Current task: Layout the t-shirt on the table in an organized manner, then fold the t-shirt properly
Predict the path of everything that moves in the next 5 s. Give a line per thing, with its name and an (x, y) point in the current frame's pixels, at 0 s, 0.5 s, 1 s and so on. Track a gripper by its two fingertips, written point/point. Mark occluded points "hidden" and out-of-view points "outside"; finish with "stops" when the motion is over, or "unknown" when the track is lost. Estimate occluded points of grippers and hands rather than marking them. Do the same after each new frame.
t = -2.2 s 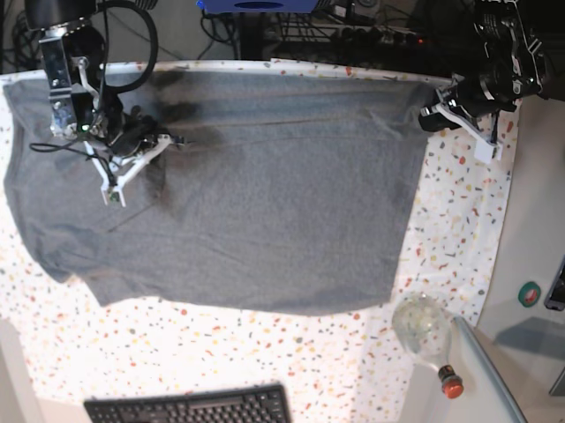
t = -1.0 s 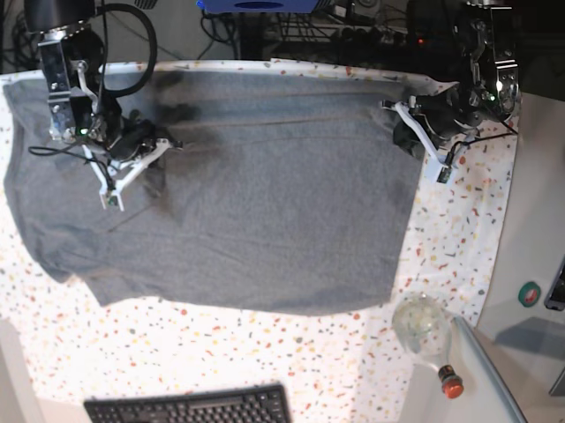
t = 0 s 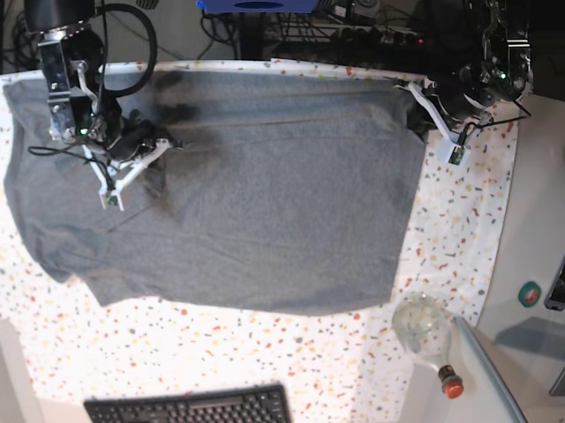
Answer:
robot's left gripper: (413, 129)/(412, 128) (468, 154)/(440, 146) (417, 116)/(417, 116) (455, 138)/(454, 138) (452, 133)/(451, 133) stops
robot's right gripper: (151, 167)/(151, 167) (151, 167)/(151, 167) (144, 169)/(144, 169) (70, 211)/(70, 211) (20, 237)/(2, 223) (12, 215)/(11, 215) (13, 198)/(12, 198) (53, 164)/(41, 151) (65, 235)/(48, 218) (60, 232)/(41, 213) (58, 211)/(42, 198)

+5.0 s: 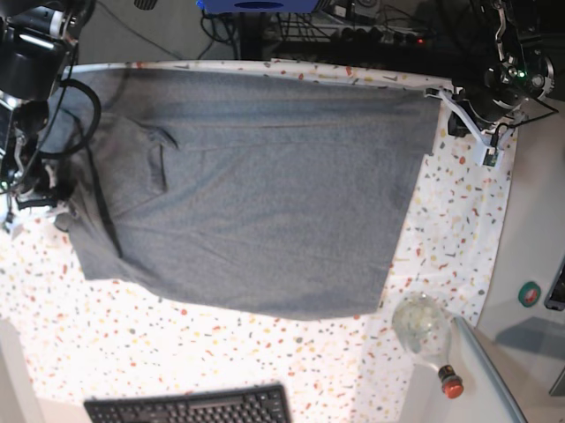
grey t-shirt: (229, 189) (228, 189) (227, 189) (227, 189) (227, 189) (227, 189) (228, 189) (232, 184) (232, 172) (233, 160) (234, 152)
robot's left gripper: (455, 133)/(455, 133) (456, 134)/(456, 134) (456, 189)/(455, 189) (430, 239)/(393, 239) (394, 238)/(365, 236) (419, 237)/(386, 238) (382, 236)/(379, 236) (394, 220)/(392, 220) (393, 155)/(391, 155) (424, 118)/(397, 107) (470, 175)/(431, 172)
robot's right gripper: (58, 211)/(42, 198) (39, 208)/(39, 207) (31, 231)/(31, 231) (40, 235)/(40, 235) (41, 229)/(41, 229) (43, 228)/(42, 228) (42, 227)/(41, 226) stops

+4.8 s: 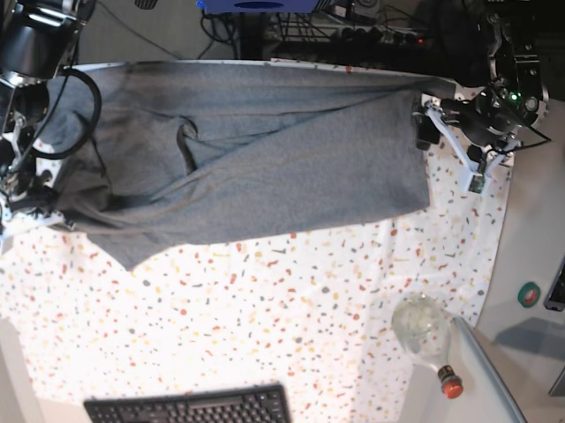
robot's left gripper: (463, 158)/(421, 147) (452, 192)/(418, 196) (418, 204)/(406, 206) (426, 234)/(424, 234) (385, 194)/(384, 193) (386, 182)/(384, 178) (386, 199)/(358, 170) (445, 203)/(420, 198) (414, 199)/(390, 189) (385, 184)/(380, 181) (383, 198)/(382, 197)

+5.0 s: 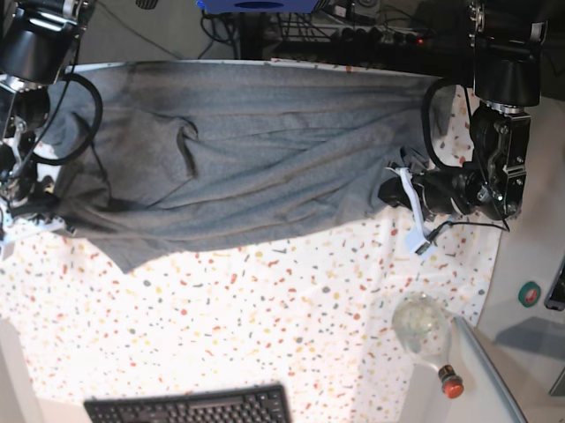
robot's left gripper: (383, 198)/(382, 197) (405, 235)/(404, 234) (360, 194)/(360, 193) (361, 171)/(361, 169) (355, 166)/(355, 150) (337, 196)/(317, 150) (361, 165)/(338, 135) (363, 147)/(340, 120) (357, 147)/(333, 122) (348, 139)/(338, 128) (344, 140)/(343, 139)

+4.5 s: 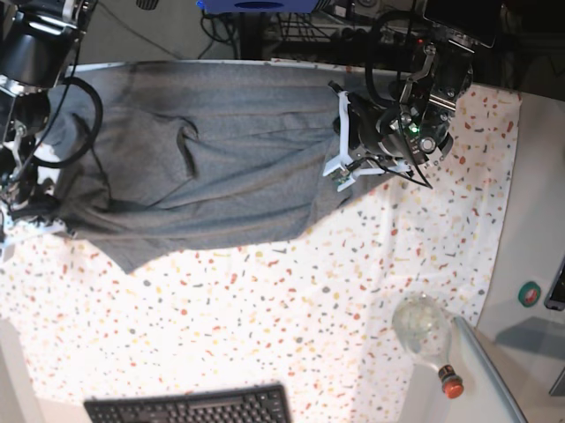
grey t-shirt: (228, 154) (225, 161) (222, 168) (222, 175) (226, 184) (225, 184) (225, 179) (224, 167) (223, 155) (222, 147) (222, 145)
robot's left gripper: (348, 139)/(338, 128) (344, 140)/(343, 139) (396, 228)/(395, 227) (412, 260)/(411, 259) (416, 300)/(414, 299) (396, 305)/(394, 304) (410, 289)/(409, 288) (416, 258)/(415, 257) (419, 184)/(418, 183) (426, 153)/(425, 152) (428, 142)/(427, 141)
robot's right gripper: (43, 231)/(43, 231) (46, 227)/(45, 227) (38, 283)/(37, 283) (41, 298)/(40, 298) (41, 302)/(41, 302) (42, 299)/(42, 299) (36, 287)/(35, 287) (35, 282)/(34, 282) (20, 242)/(20, 242) (16, 203)/(16, 203) (25, 176)/(25, 176)

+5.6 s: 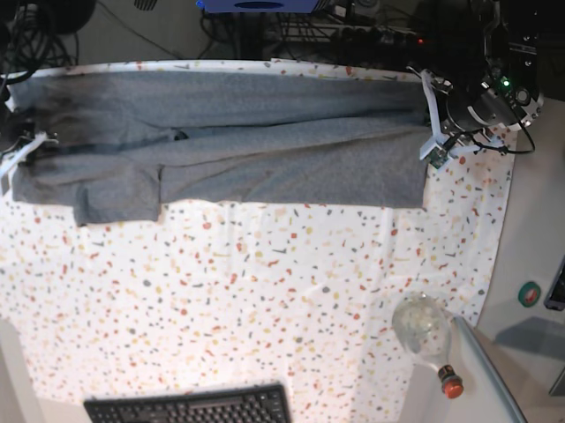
robot's left gripper: (431, 124)/(430, 123) (433, 125)/(431, 124) (521, 157)/(489, 147) (534, 114)/(534, 114) (540, 109)/(540, 109) (546, 114)/(546, 114) (536, 120)/(536, 120) (539, 126)/(539, 126) (538, 122)/(538, 122) (538, 122)/(538, 122) (519, 122)/(519, 122)
robot's right gripper: (27, 168)/(26, 168) (30, 162)/(29, 162) (16, 192)/outside (92, 238)/(66, 235) (84, 225)/(76, 223) (92, 189)/(90, 189) (114, 139)/(113, 138) (105, 154)/(84, 152) (91, 110)/(91, 110) (122, 112)/(122, 112) (82, 97)/(82, 97)

